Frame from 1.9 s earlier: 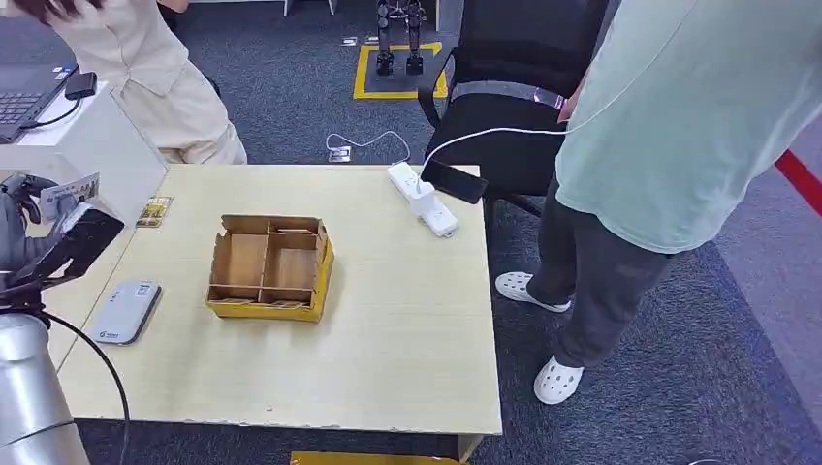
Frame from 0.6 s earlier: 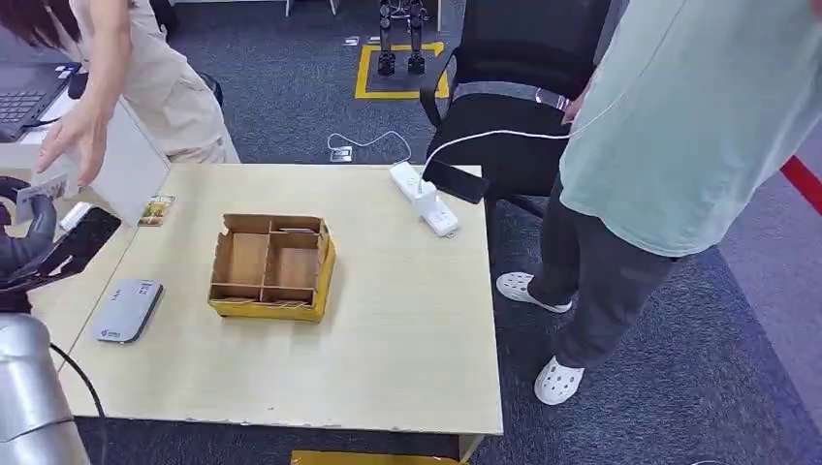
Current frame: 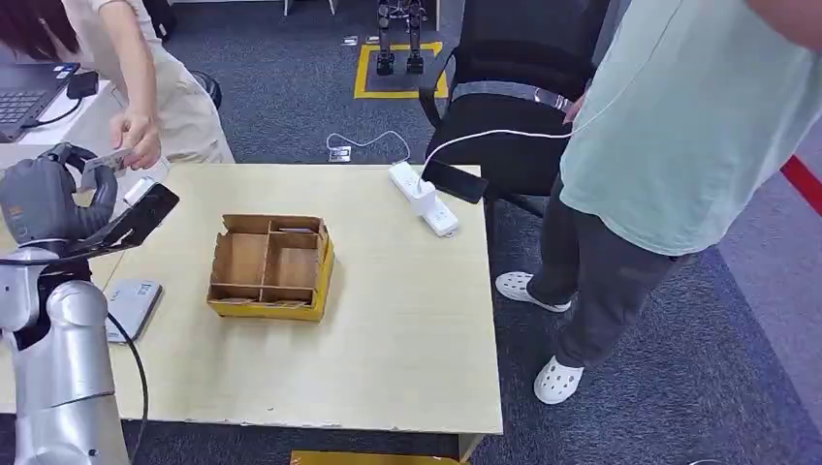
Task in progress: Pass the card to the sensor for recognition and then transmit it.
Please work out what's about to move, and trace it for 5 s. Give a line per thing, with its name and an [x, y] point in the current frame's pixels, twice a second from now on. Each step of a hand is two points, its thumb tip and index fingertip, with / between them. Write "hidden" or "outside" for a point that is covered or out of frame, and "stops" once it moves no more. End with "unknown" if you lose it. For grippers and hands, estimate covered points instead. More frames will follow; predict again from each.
white card: [108, 164] [112, 166] [170, 124] [172, 113] [161, 121] stops
white handheld controller: hidden hidden hidden hidden hidden hidden hidden [606, 9] [595, 26] [587, 38] [580, 62]
left robot hand: [103, 171]/[92, 155] [112, 186]/[69, 131] [119, 222]/[81, 154] [127, 277]/[101, 199] [122, 314]/[136, 233] [183, 333]/[222, 265] [238, 344]/[277, 282] [263, 346]/[294, 283] [252, 336]/[272, 267] [243, 325]/[252, 252] [241, 319]/[245, 245]
human hand on the left: [117, 145]/[126, 161] [121, 141]/[126, 162] [175, 111]/[184, 119] [177, 106]/[188, 111] [169, 116]/[177, 127] stops
human hand with wristwatch on the right: outside outside outside outside outside outside outside [597, 5]/[575, 12] [587, 14]/[562, 36] [579, 21]/[553, 53] [574, 46]/[548, 81]

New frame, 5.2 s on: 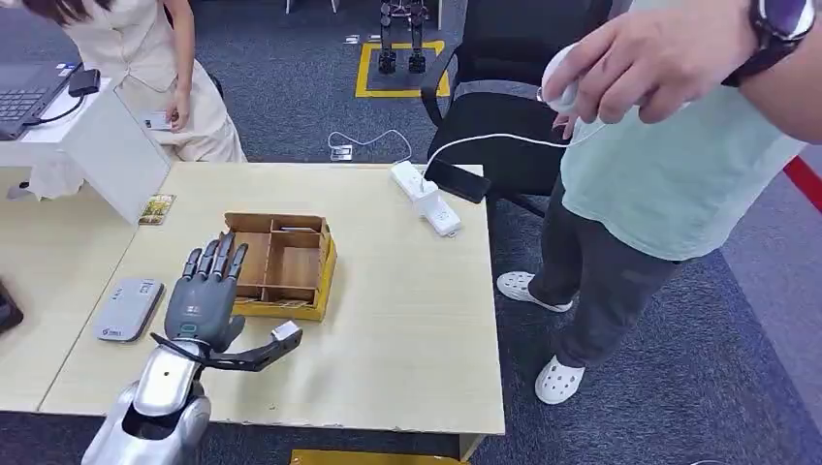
white card: [157, 122] [157, 122] [157, 122] [120, 103] [83, 84] [59, 77] [56, 86] stops
yellow cardboard box with dividers: [271, 267] [271, 267] [271, 267] [271, 267] [271, 267] [270, 269] [266, 275] [246, 279] [226, 283] stops
white handheld controller: [575, 77] [577, 90] [583, 55] [584, 63] [585, 70] [586, 76] [588, 80] [587, 76] [589, 61] [610, 19] [633, 4]
left robot hand: [240, 319]/[244, 244] [225, 326]/[227, 254] [234, 329]/[244, 257] [238, 324]/[244, 266] [242, 319]/[243, 275] [244, 316]/[243, 282] [244, 316]/[245, 287] [239, 315]/[240, 285] [236, 315]/[238, 277] [243, 317]/[254, 253] [249, 320]/[263, 248]
human hand on the left: [168, 121]/[175, 130] [168, 121]/[175, 130] [168, 121]/[175, 130] [130, 97]/[137, 106] [92, 72]/[99, 81] [90, 65]/[96, 73] [140, 81]/[148, 89] [167, 103]/[173, 110] [183, 122]/[188, 128] stops
human hand with wristwatch on the right: [572, 62]/[545, 98] [574, 73]/[547, 110] [579, 41]/[551, 78] [580, 48]/[554, 86] [581, 55]/[558, 94] [583, 60]/[561, 101] [586, 62]/[564, 105] [584, 58]/[561, 98] [585, 44]/[560, 79] [608, 5]/[584, 25] [641, 2]/[621, 8]

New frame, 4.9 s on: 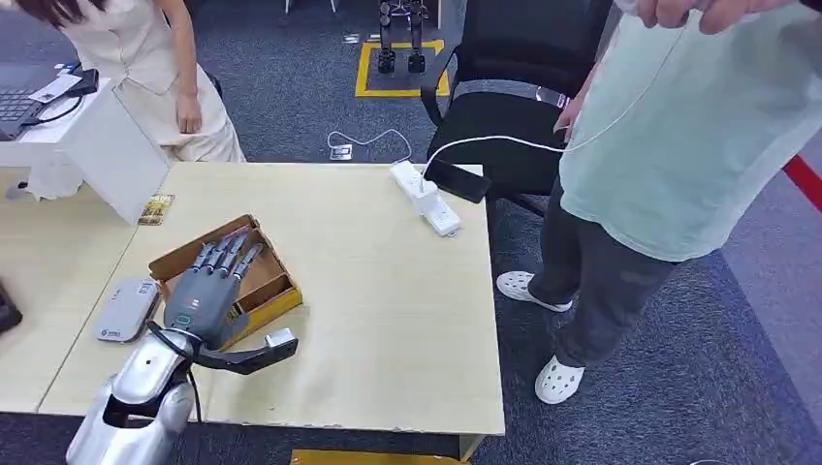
small gold packet: hidden hidden hidden hidden hidden hidden hidden hidden hidden [267, 272] [239, 229]
white handheld controller: [636, 1] [621, 16] [606, 31] [598, 71] [601, 74] [587, 86] [574, 97] [564, 101] [572, 80] [577, 67] hidden
left robot hand: [245, 317]/[259, 245] [263, 331]/[277, 259] [280, 346]/[295, 274] [277, 335]/[283, 261] [271, 333]/[270, 259] [274, 328]/[272, 255] [277, 324]/[274, 250] [279, 318]/[275, 250] [277, 308]/[272, 270] [264, 284]/[258, 263] [238, 238]/[230, 216]
human hand on the left: [180, 126]/[185, 132] [180, 126]/[186, 132] [181, 126]/[186, 132] [181, 126]/[186, 132] [181, 126]/[186, 132] [181, 126]/[186, 132] [181, 126]/[186, 132] [181, 126]/[186, 132] [181, 126]/[186, 132] [186, 126]/[191, 133] [198, 128]/[202, 136]
human hand with wristwatch on the right: [645, 1]/[625, 4] [624, 7]/[601, 26] [604, 13]/[577, 49] [598, 55]/[572, 94] [600, 59]/[573, 98] [587, 70]/[561, 108] [575, 80]/[550, 118] [567, 84]/[542, 122] [575, 60]/[551, 100] [581, 46]/[556, 87] outside

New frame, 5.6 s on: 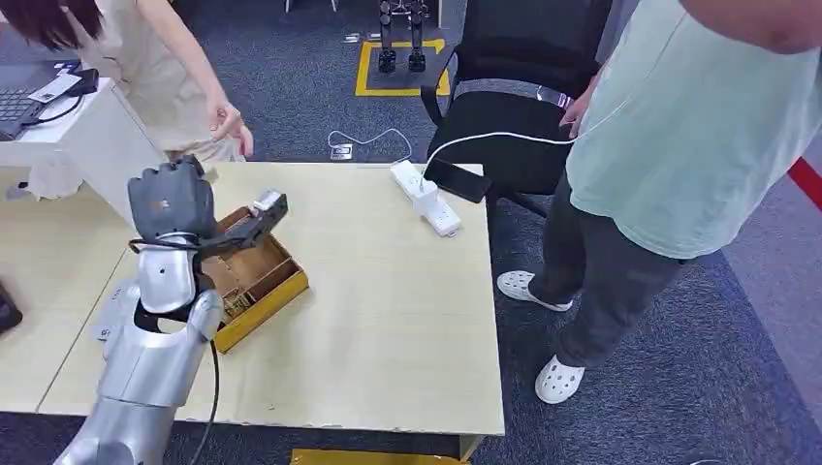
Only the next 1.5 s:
small gold packet: [205, 177] [214, 149] [223, 121] [232, 92]
left robot hand: [207, 182]/[195, 161] [194, 173]/[172, 128] [180, 163]/[149, 96] [167, 153]/[126, 64]
human hand on the left: [212, 130]/[216, 139] [216, 115]/[222, 123] [220, 101]/[229, 107] [225, 86]/[235, 91]

